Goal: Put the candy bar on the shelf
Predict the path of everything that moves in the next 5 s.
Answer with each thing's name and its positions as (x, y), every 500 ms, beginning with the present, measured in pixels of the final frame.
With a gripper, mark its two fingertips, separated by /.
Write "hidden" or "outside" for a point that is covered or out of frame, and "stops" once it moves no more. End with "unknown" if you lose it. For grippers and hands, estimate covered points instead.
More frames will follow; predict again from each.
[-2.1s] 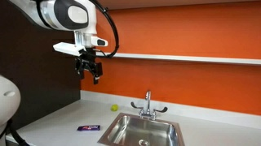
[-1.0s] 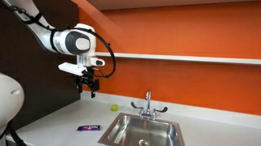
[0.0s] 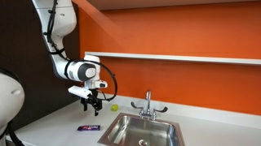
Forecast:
gripper: (97, 115)/(86, 111) (95, 121)/(85, 117) (94, 124)/(84, 119) (95, 124)/(85, 120) (95, 125)/(85, 121) (93, 130)/(85, 124) (94, 128)/(88, 121) (96, 124)/(91, 117) (94, 126)/(92, 119) (92, 130)/(92, 123) (91, 131)/(92, 124)

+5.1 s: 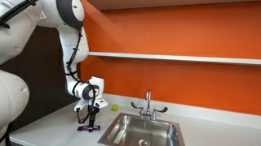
purple candy bar: (89, 128) (89, 127) (89, 127) (89, 124) (89, 120) (91, 117) (92, 116) (91, 112) (90, 105) (88, 96) (88, 86)
gripper: (91, 131)/(92, 125) (92, 129)/(92, 126) (92, 129)/(92, 126) (91, 127)/(91, 124) (92, 122)/(91, 119) (94, 118)/(92, 116) (96, 116)/(93, 114) (96, 113)/(91, 112) (94, 105)/(89, 105) (93, 95)/(88, 94) (92, 86)/(87, 86)

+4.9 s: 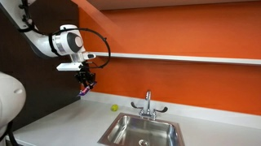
purple candy bar: (87, 89) (88, 78) (90, 69) (92, 61) (94, 53) (100, 50) (106, 48) (111, 47) (112, 48) (113, 50) (114, 51)
gripper: (92, 88)/(87, 88) (93, 78)/(88, 78) (95, 68)/(90, 68) (96, 59)/(91, 60) (98, 52)/(94, 53) (104, 47)/(100, 48) (111, 46)/(107, 47) (114, 47)/(109, 48) (117, 49)/(113, 50) (120, 50)/(116, 51) (119, 45)/(111, 47)

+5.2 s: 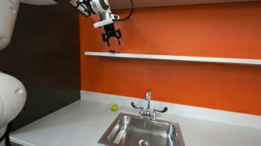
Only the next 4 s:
gripper: (120, 44)/(110, 46) (120, 44)/(110, 46) (117, 45)/(107, 48) (111, 51)/(100, 53) (103, 69)/(92, 71) (100, 93)/(89, 93) (104, 109)/(91, 107) (106, 118)/(93, 116) (106, 117)/(93, 116)

